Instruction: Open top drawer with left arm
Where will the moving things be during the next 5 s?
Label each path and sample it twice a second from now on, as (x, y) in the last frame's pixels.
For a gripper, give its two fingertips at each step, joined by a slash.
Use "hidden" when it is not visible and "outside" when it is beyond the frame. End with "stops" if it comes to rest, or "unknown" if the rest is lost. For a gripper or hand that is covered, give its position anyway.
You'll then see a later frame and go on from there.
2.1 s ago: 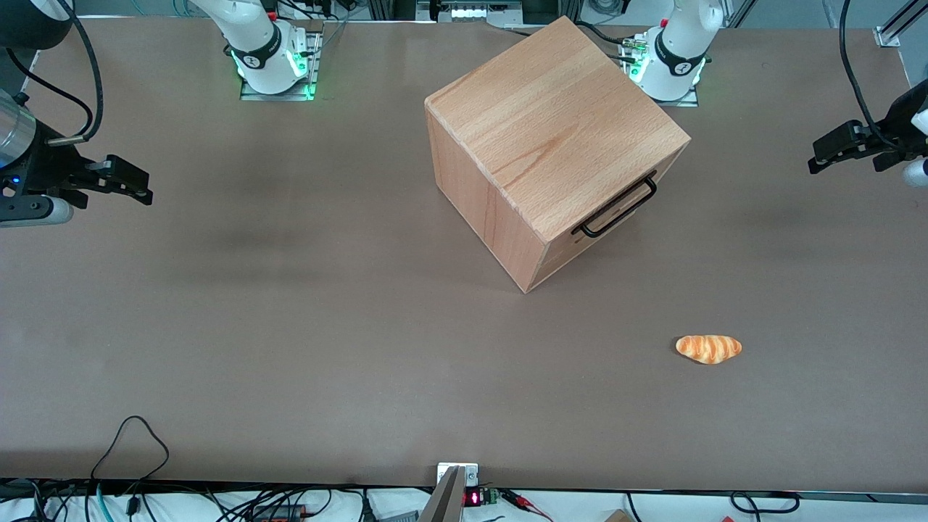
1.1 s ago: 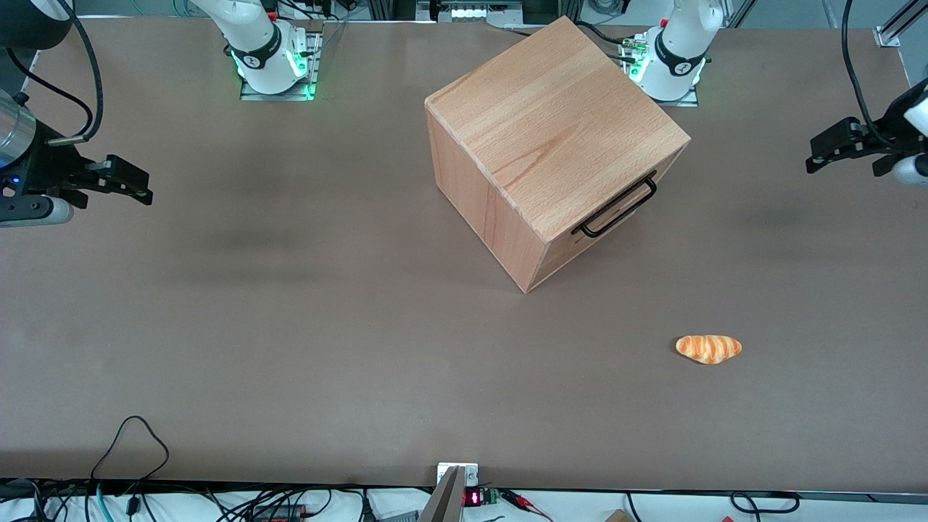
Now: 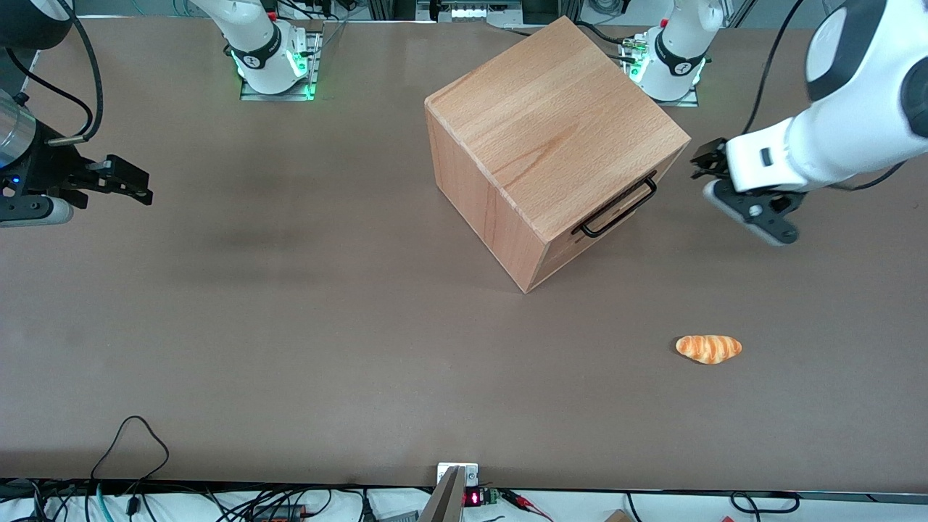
wooden top drawer with black handle: (561, 157) (561, 157) (561, 157) (561, 157) (561, 157) (561, 157) (562, 158) (565, 162) (574, 172) (583, 182) (592, 191)
gripper: (699, 175)/(744, 205) (653, 188)/(689, 221) (638, 198)/(666, 234) (631, 202)/(654, 240) (629, 205)/(651, 243) (627, 207)/(648, 244) (625, 207)/(645, 245) (627, 211)/(648, 249) (633, 223)/(655, 260) (641, 234)/(664, 270) (651, 245)/(674, 280)

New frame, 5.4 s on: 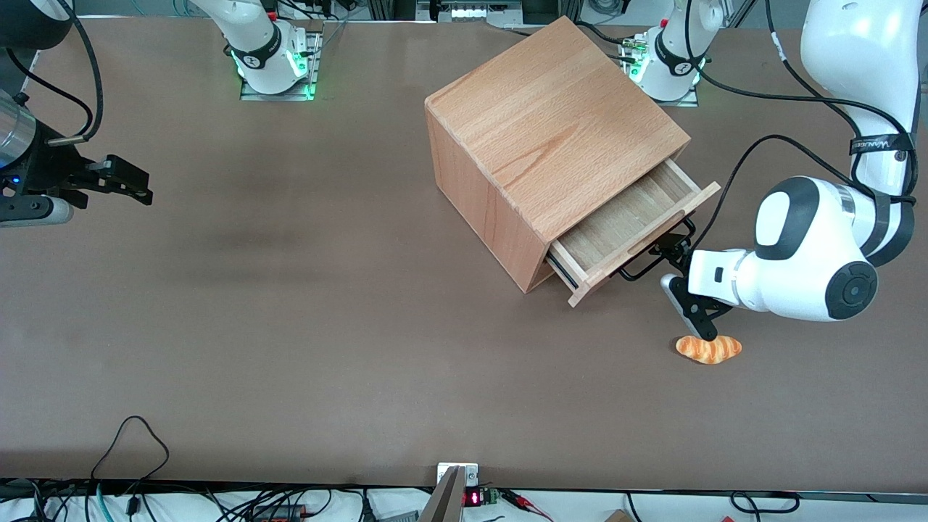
wooden top drawer with black handle: (599, 199) (607, 208) (613, 215) (618, 219) (623, 222) stops
gripper: (654, 251)/(678, 286) (661, 261)/(686, 296) (669, 268)/(695, 303) (675, 275)/(701, 309) (679, 279)/(705, 313) (679, 279)/(706, 314) (680, 279)/(707, 314) (690, 277)/(717, 312) (696, 273)/(724, 310) (731, 271)/(764, 308) (766, 265)/(811, 297)

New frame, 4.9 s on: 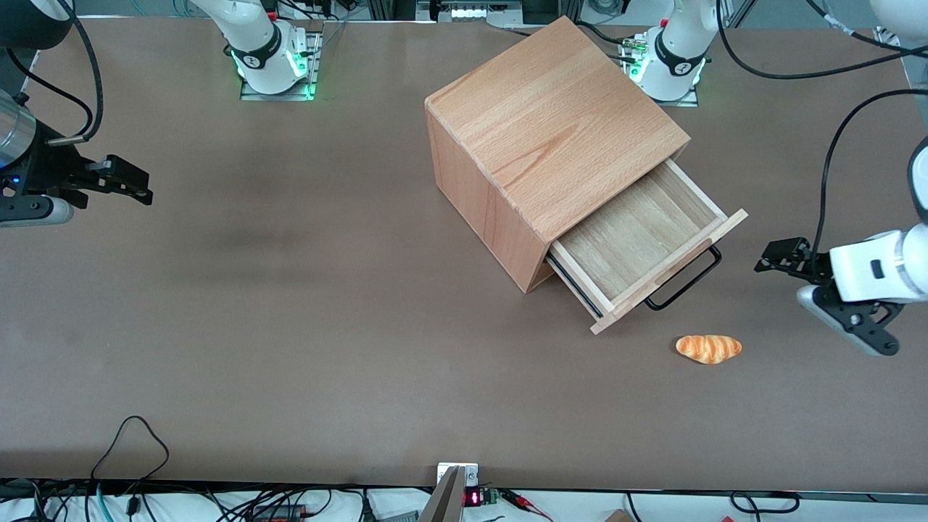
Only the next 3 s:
gripper: (759, 267)/(802, 300) (810, 257)/(864, 281) (835, 238)/(895, 252) (824, 209)/(888, 217) (814, 186)/(877, 193) stops

